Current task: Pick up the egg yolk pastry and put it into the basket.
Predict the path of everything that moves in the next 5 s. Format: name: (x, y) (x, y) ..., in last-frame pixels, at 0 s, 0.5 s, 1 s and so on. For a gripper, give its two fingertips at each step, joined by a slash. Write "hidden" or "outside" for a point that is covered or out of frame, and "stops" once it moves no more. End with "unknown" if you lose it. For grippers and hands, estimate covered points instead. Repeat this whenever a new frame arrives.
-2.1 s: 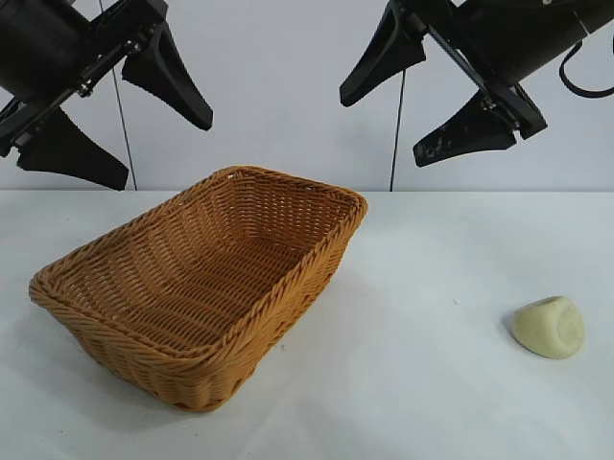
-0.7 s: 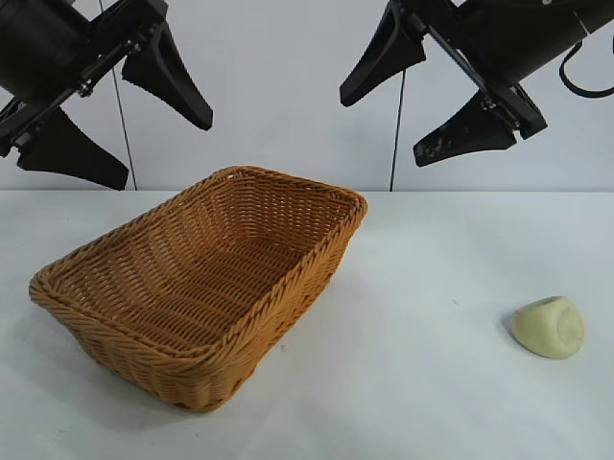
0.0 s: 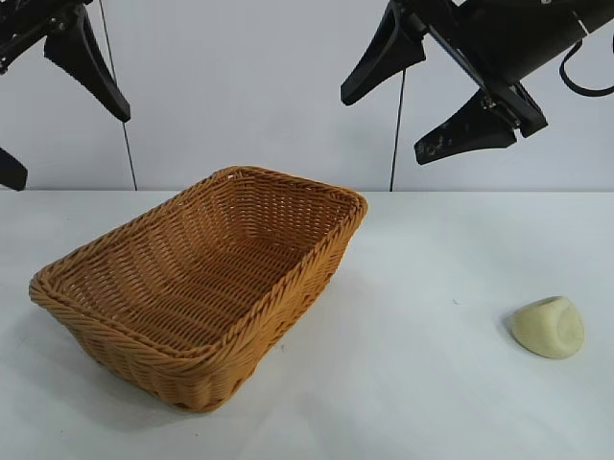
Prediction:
brown wicker basket: (201, 283) (201, 283) (201, 283) (201, 283) (206, 282) (226, 277) (209, 244) (245, 261) (276, 270) (286, 272) (286, 286)
left gripper: (128, 120)/(23, 188) (126, 174)/(1, 238) (119, 242)/(6, 330) (147, 287)/(52, 369) (161, 323)/(93, 391) (126, 330)/(113, 355) (80, 281)/(53, 283) (114, 268)/(90, 263) (144, 273)/(119, 266) (156, 275)/(130, 268) (156, 289)/(131, 282)

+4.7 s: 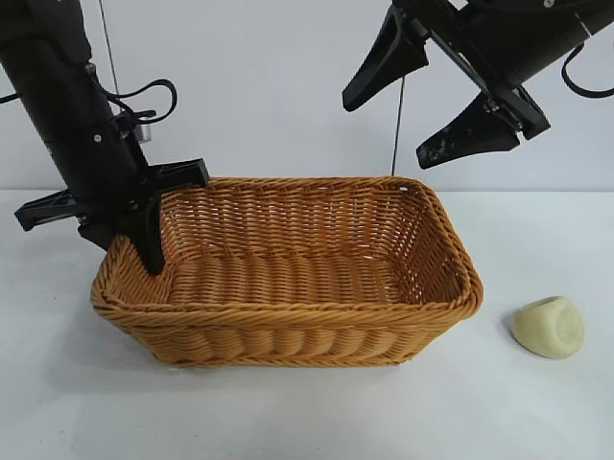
brown wicker basket: (286, 271) (286, 293) stops
left gripper: (156, 274)/(130, 267) (157, 295)/(130, 288) (166, 240)/(97, 245) (140, 196)/(61, 207) (69, 166)/(22, 176) (29, 149)/(0, 158) outside outside outside outside outside
right gripper: (344, 107)/(419, 165) (344, 107)/(419, 165) (344, 108)/(419, 165) (344, 108)/(419, 166) (344, 108)/(419, 166) (344, 108)/(419, 166) (344, 108)/(419, 166) (344, 108)/(419, 166) (394, 127)/(471, 172) (472, 157)/(552, 182) (525, 207)/(610, 217)

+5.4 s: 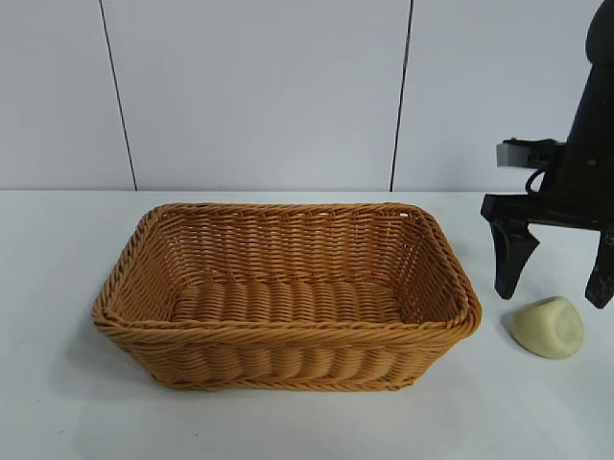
pale yellow egg yolk pastry: (548, 328) (548, 328) (552, 318) (504, 242) (457, 165) (373, 194) (307, 279) (306, 300) stops
right gripper: (505, 298)/(598, 307) (511, 323)/(580, 328) (531, 322)/(576, 309) (483, 246)/(529, 230) (435, 169)/(482, 150) (351, 200)/(396, 179) (283, 281)/(326, 267) (277, 231)/(345, 216) (330, 169)/(410, 157) (461, 146)/(537, 142) (557, 158)/(612, 160)

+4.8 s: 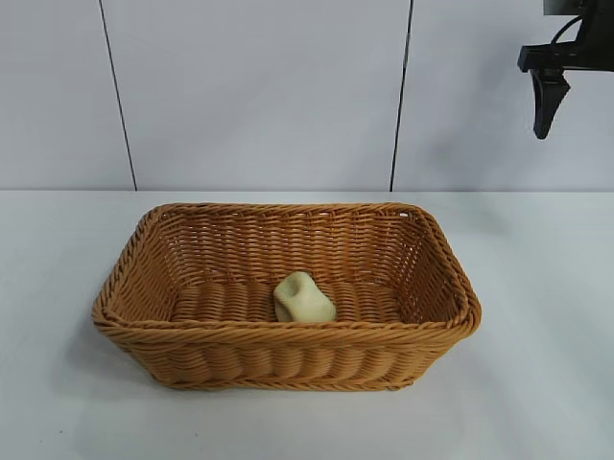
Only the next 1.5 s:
right gripper: (540, 138)/(612, 139) (574, 179)/(612, 182) outside outside

